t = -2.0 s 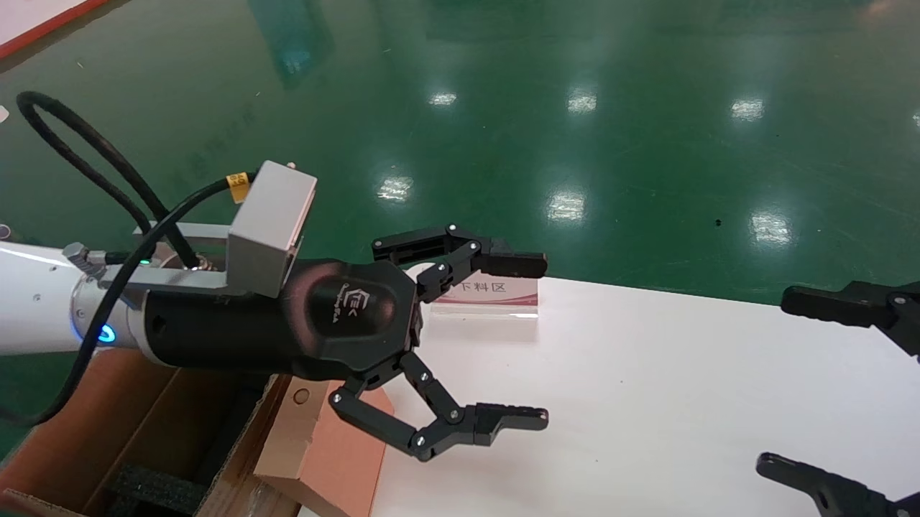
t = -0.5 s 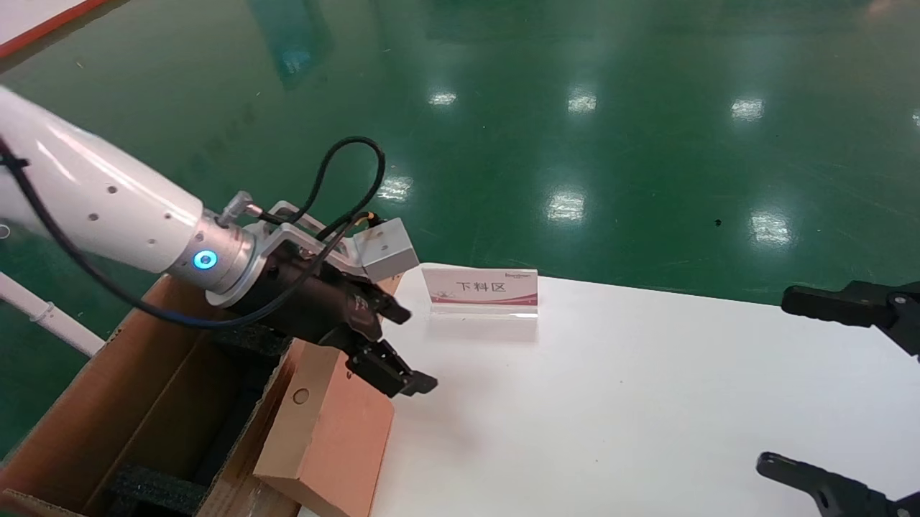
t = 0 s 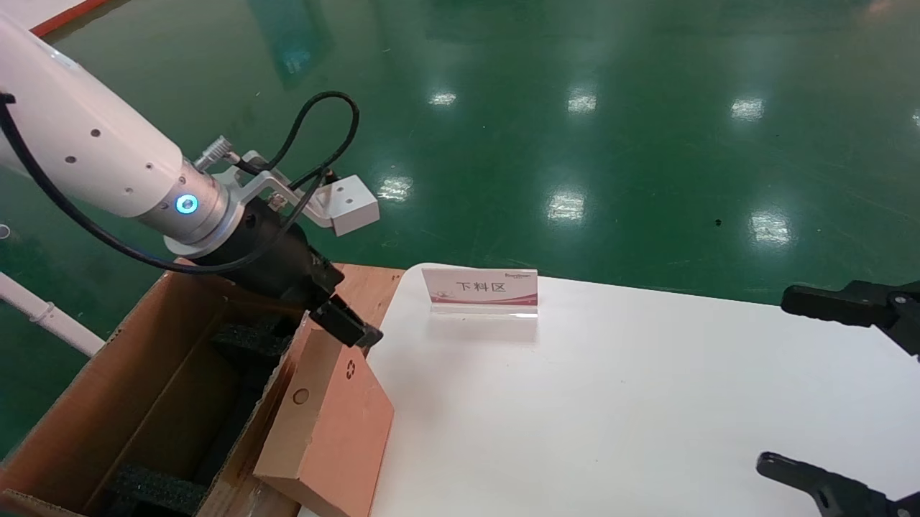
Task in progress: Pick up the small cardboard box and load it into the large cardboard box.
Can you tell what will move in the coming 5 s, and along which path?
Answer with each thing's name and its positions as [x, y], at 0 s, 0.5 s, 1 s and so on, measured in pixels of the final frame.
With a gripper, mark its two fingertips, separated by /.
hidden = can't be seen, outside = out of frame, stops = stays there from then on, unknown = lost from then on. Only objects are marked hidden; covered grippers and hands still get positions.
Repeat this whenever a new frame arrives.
small cardboard box: [328, 428] [328, 428] [328, 428] [328, 428] [326, 428] [323, 427] [315, 434] [340, 349] [283, 218] [165, 250] [118, 339]
robot's left gripper: [388, 326]/[363, 277] [358, 360]/[331, 311] [344, 395]/[317, 345] [342, 414]/[315, 364] [341, 417]/[314, 367] [340, 417]/[315, 370] [338, 411]/[320, 377] [356, 347]/[345, 332] [318, 177]/[307, 163] [193, 202]/[183, 187] [142, 287]/[132, 274]
robot's right gripper: outside/[914, 348] outside/[914, 348] outside/[914, 348] outside/[914, 348] outside/[914, 348] outside/[911, 349] [885, 497]/[889, 362] [863, 448]/[866, 389] [858, 424]/[859, 409] stops

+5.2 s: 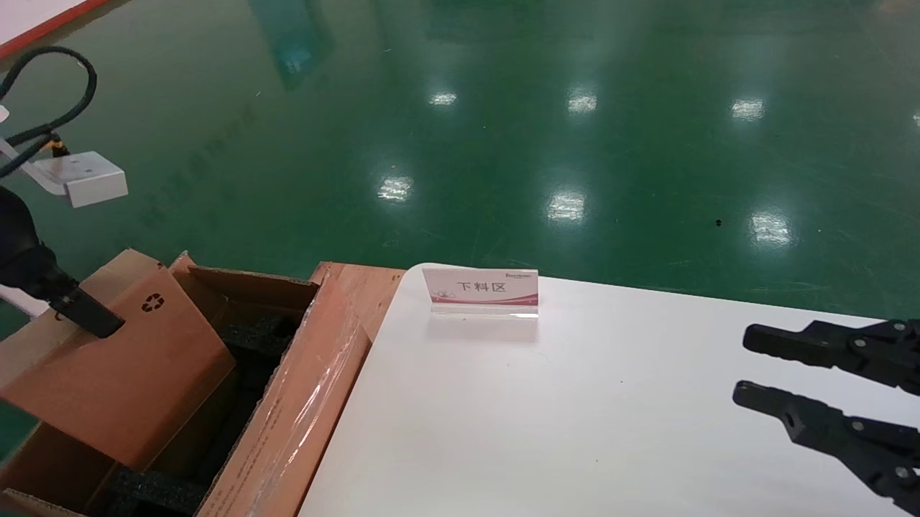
small cardboard box: [118, 360] [112, 367] [107, 374] [106, 375] [112, 369] [117, 370] [125, 378] [129, 387] [140, 393] [175, 414] [206, 438]
robot's left gripper: [141, 302]/[131, 290] [153, 322]/[141, 312] [146, 340]/[134, 331] [136, 334]/[124, 325] [143, 329]/[132, 322] [145, 328]/[135, 322] [150, 335]/[139, 328] [147, 349]/[137, 342] [148, 352]/[135, 344] [156, 350]/[132, 335] [229, 285]/[195, 260]
robot's right gripper: [859, 431]/[861, 403] [872, 473]/[876, 374] outside/[902, 354] outside/[914, 348] stops

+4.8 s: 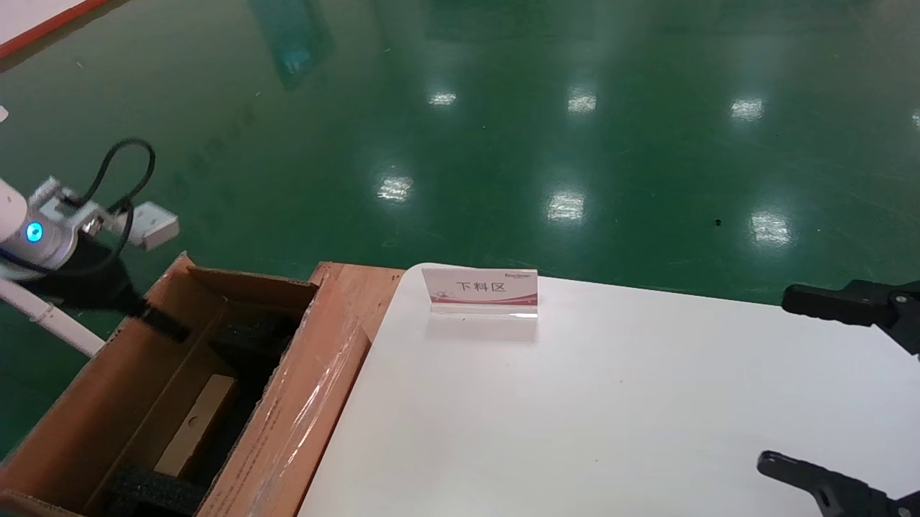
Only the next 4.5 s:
robot's left gripper: [193, 321]/[161, 300] [268, 250]/[232, 220] [361, 275]/[332, 237] [467, 325]/[447, 272] [544, 367]/[529, 288] [553, 387]/[546, 271] [536, 386]/[531, 259] stops

